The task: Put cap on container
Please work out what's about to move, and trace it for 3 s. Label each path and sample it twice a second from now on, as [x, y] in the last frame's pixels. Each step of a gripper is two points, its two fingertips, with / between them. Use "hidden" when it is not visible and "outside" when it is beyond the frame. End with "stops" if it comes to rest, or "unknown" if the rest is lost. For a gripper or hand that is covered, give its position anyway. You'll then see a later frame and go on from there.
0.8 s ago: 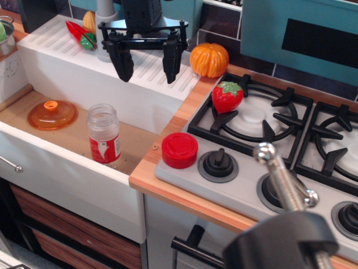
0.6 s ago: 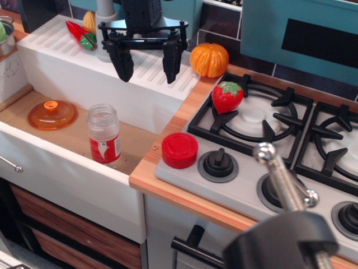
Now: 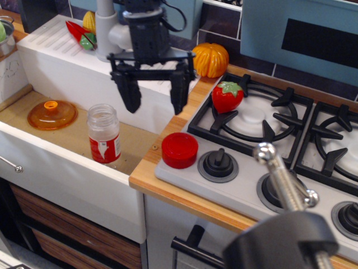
red cap: [180, 150] [180, 150] [180, 150] [147, 127] [115, 103] [89, 86] [89, 92]
black gripper: [133, 112]/[177, 114] [153, 128]/[196, 133] [156, 136]/[197, 142] [123, 118]/[163, 126] [91, 101]/[129, 110] [65, 89]/[101, 99] [67, 94]/[99, 105]

